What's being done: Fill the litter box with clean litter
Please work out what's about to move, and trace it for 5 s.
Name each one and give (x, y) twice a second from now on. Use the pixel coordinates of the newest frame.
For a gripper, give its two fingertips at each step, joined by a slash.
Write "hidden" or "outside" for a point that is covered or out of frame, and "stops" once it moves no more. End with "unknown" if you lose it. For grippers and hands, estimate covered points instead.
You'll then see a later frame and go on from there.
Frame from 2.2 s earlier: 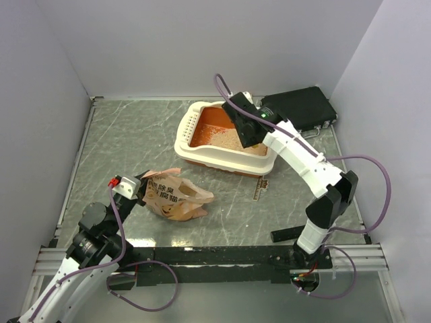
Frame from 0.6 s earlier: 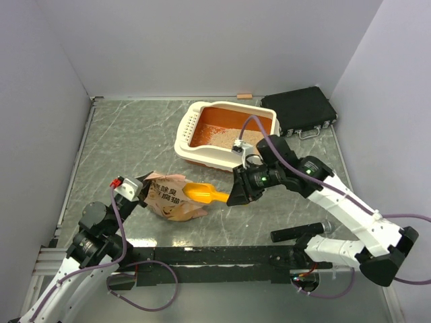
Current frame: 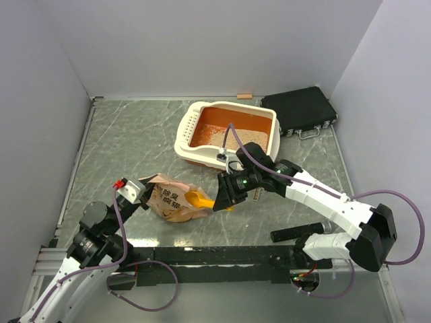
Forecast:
yellow plastic scoop: (207, 202) (207, 196) (208, 194) (208, 193) (204, 196) (200, 198) (197, 200) (201, 201) (205, 202) (209, 202) (213, 202)
robot's right gripper: (214, 209)/(217, 208) (213, 200)/(217, 200) (216, 195)/(220, 196) (216, 192)/(220, 193) (205, 190)/(210, 190) (194, 197)/(198, 198) (198, 201)/(200, 202) (207, 203)/(208, 204) (216, 204)/(217, 205) (224, 209)/(225, 210) (232, 208)/(232, 210)

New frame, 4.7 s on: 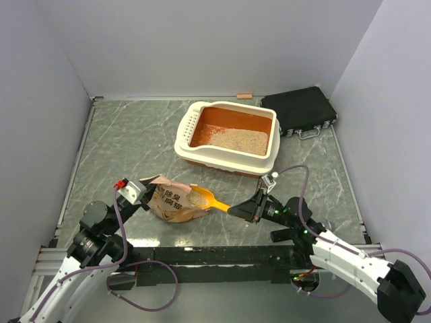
yellow plastic scoop: (211, 201) (214, 202) (214, 202) (216, 202) (217, 202) (221, 194) (227, 171) (237, 146) (249, 131) (255, 127) (288, 134)
robot's right gripper: (228, 209)/(228, 210) (232, 209)/(232, 211) (232, 209)/(232, 211) (232, 206)/(232, 208) (237, 210)/(237, 212) (240, 209)/(241, 211) (249, 188)/(249, 190) (247, 157)/(249, 160) (255, 136)/(258, 139) (256, 129)/(262, 129) (283, 139)/(289, 139)

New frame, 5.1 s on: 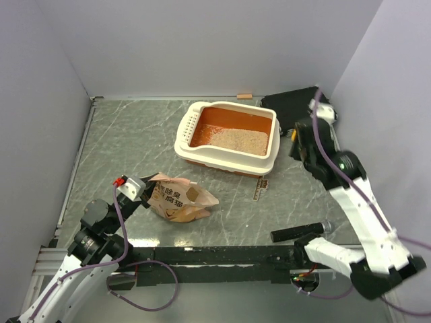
peach cat litter bag: (181, 199) (181, 199) (181, 198) (181, 198) (181, 198) (180, 198) (179, 199) (179, 199) (194, 195) (206, 194) (208, 196)
yellow plastic scoop: (296, 136) hidden (299, 176) (302, 182) (304, 189) (303, 184) (297, 177) (293, 174) stops
robot's left gripper: (159, 174)/(159, 174) (159, 174)/(159, 174) (160, 173)/(160, 173) (159, 173)/(159, 173) (160, 174)/(160, 174) (158, 174)/(158, 174) (157, 176)/(157, 176) (157, 176)/(157, 176) (165, 174)/(165, 174) (183, 173)/(186, 177) (176, 175)/(186, 187)
robot's right gripper: (294, 146)/(300, 147) (295, 172)/(300, 174) (291, 174)/(296, 177) (284, 178)/(293, 183) (240, 188)/(252, 181) (222, 209)/(228, 188) (210, 216)/(213, 193) (204, 202)/(204, 198) (221, 181)/(221, 181) (233, 185)/(233, 185) (233, 187)/(233, 187)

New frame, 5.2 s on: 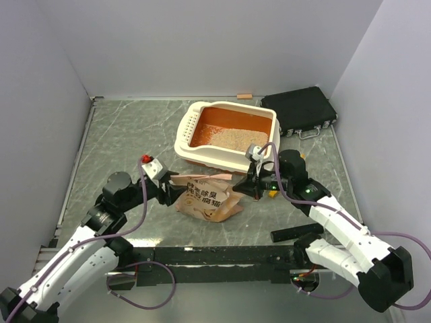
robot's left gripper: (178, 174)/(188, 186) (189, 181)/(189, 181) (190, 182)/(190, 182) (180, 187)/(180, 187) (184, 196)/(184, 196) (187, 201)/(187, 201) (186, 195)/(186, 195) (186, 195)/(186, 195) (186, 195)/(186, 195) (186, 196)/(186, 196) (183, 195)/(190, 197)
robot's right gripper: (232, 188)/(232, 188) (236, 190)/(236, 190) (240, 193)/(240, 193) (242, 199)/(242, 199) (243, 207)/(243, 207) (246, 201)/(250, 204) (230, 206)/(238, 194) (218, 211)/(225, 193) (208, 213)/(214, 193) (208, 206)/(210, 201) (216, 204)/(216, 204)

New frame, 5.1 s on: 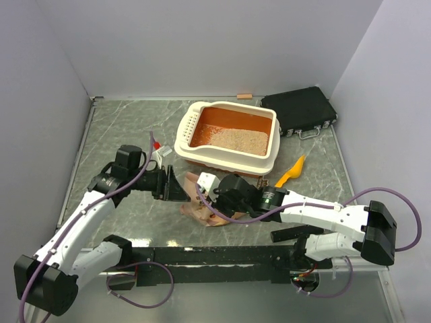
peach cat litter bag: (212, 201) (212, 201) (211, 201) (213, 203) (216, 206) (218, 208) (218, 209) (214, 208) (206, 207) (201, 207) (199, 208)
robot's left gripper: (183, 198)/(190, 199) (187, 197)/(194, 197) (189, 197)/(189, 197) (177, 190)/(177, 190) (180, 191)/(187, 200) (202, 196)/(212, 211) (204, 186)/(215, 205) (208, 208)/(208, 209) (195, 201)/(195, 201) (186, 204)/(186, 204) (185, 205)/(185, 205)
robot's right gripper: (216, 205)/(216, 205) (216, 205)/(216, 205) (215, 206)/(215, 206) (224, 206)/(224, 206) (223, 204)/(223, 204) (222, 206)/(222, 206) (223, 210)/(223, 210) (224, 211)/(224, 211) (226, 204)/(234, 192) (229, 199)/(235, 177) (223, 204)/(224, 180)

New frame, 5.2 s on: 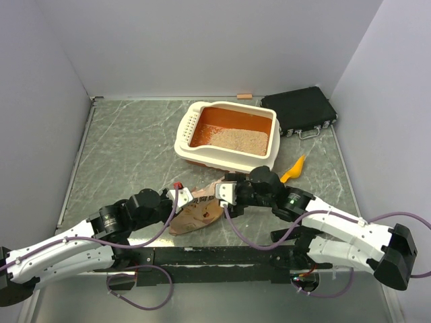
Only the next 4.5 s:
peach cat litter bag: (199, 209) (198, 208) (197, 209) (197, 209) (204, 197) (205, 202) (201, 202) stops
robot's left gripper: (185, 205)/(185, 205) (185, 204)/(185, 204) (184, 205)/(184, 205) (182, 203)/(182, 203) (185, 189)/(185, 189) (182, 194)/(182, 194) (181, 195)/(181, 195) (180, 196)/(180, 196) (187, 193)/(189, 196) (200, 197)/(202, 208)
robot's right gripper: (221, 205)/(221, 182) (218, 205)/(218, 182) (217, 200)/(217, 187) (220, 190)/(220, 190) (233, 192)/(233, 192) (237, 206)/(241, 181) (222, 207)/(221, 181) (212, 196)/(212, 196) (215, 201)/(215, 201) (215, 202)/(215, 202)

